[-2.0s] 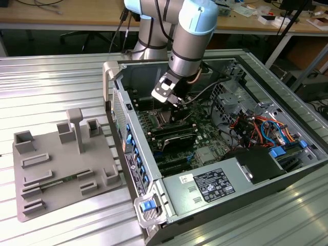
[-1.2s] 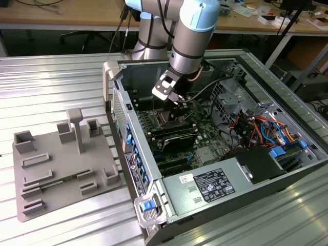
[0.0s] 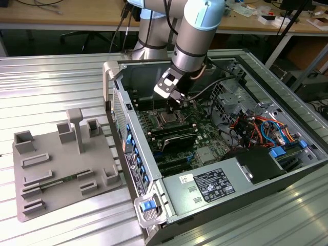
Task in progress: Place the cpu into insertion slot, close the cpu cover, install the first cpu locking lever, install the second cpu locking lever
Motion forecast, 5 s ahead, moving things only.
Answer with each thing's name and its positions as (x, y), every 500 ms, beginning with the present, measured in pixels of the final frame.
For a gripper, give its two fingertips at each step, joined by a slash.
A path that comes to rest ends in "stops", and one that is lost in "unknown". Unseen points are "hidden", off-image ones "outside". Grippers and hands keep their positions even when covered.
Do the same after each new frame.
gripper: (171, 110)/(170, 110) (172, 107)/(171, 107) (172, 106)/(172, 105) (172, 106)/(172, 105) (172, 106)/(172, 105) (174, 105)/(173, 104) (175, 103)/(174, 103) (176, 101)/(176, 101) (178, 100)/(178, 99) (180, 98)/(180, 98) (181, 96)/(181, 96)

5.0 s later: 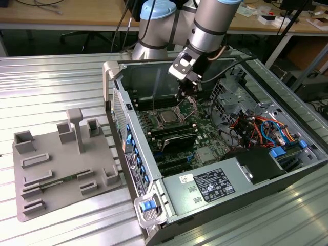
gripper: (181, 96)/(181, 96) (184, 95)/(184, 95) (189, 94)/(189, 94) (193, 93)/(193, 93) (199, 93)/(199, 93) (200, 95)/(200, 94) (199, 97)/(199, 97) (198, 98)/(198, 98) (196, 98)/(196, 98) (193, 99)/(193, 99) (188, 100)/(188, 100)

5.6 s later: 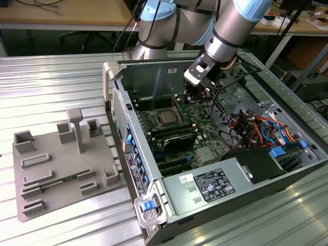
metal cpu socket cover: (178, 109) (174, 111) (171, 114) (169, 116) stops
gripper: (186, 100)/(186, 100) (185, 101)/(185, 100) (184, 101)/(184, 101) (182, 102)/(182, 102) (182, 103)/(182, 102) (181, 103)/(181, 103) (176, 105)/(175, 105) (170, 108)/(170, 108) (168, 110)/(168, 110) (167, 113)/(166, 112) (166, 113)/(166, 113)

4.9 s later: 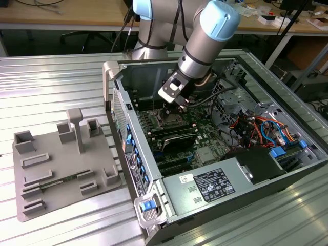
gripper: (166, 113)/(166, 113) (166, 114)/(165, 114) (165, 114)/(165, 114) (165, 115)/(165, 115) (165, 115)/(165, 115) (168, 112)/(168, 112) (173, 110)/(173, 110) (176, 103)/(176, 103) stops

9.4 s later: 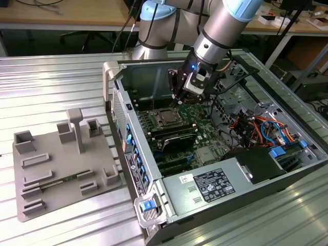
gripper: (175, 104)/(175, 104) (175, 105)/(175, 104) (175, 105)/(175, 105) (175, 105)/(175, 105) (175, 106)/(175, 105) (176, 106)/(175, 106) (179, 106)/(178, 106) (181, 105)/(181, 105) (181, 105)/(181, 104) (184, 104)/(184, 104) (184, 104)/(184, 104)

